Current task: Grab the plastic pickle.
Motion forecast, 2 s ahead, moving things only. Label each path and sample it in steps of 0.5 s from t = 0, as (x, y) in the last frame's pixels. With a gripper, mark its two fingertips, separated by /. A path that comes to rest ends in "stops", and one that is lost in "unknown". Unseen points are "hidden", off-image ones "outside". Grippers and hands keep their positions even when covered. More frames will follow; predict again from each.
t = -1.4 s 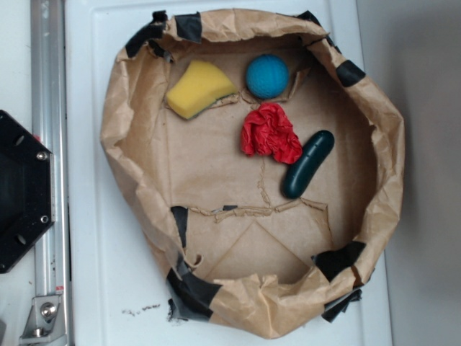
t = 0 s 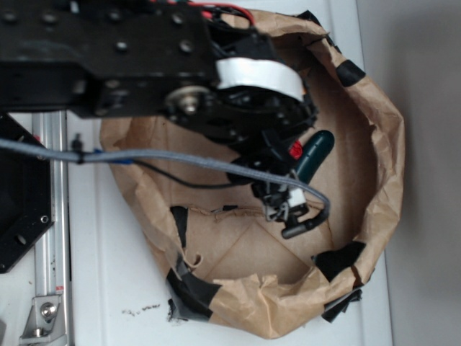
black robot gripper: (229, 130)/(290, 124) (258, 150)/(317, 152) (270, 155)/(326, 166) (271, 149)/(322, 164) (277, 150)/(324, 164)

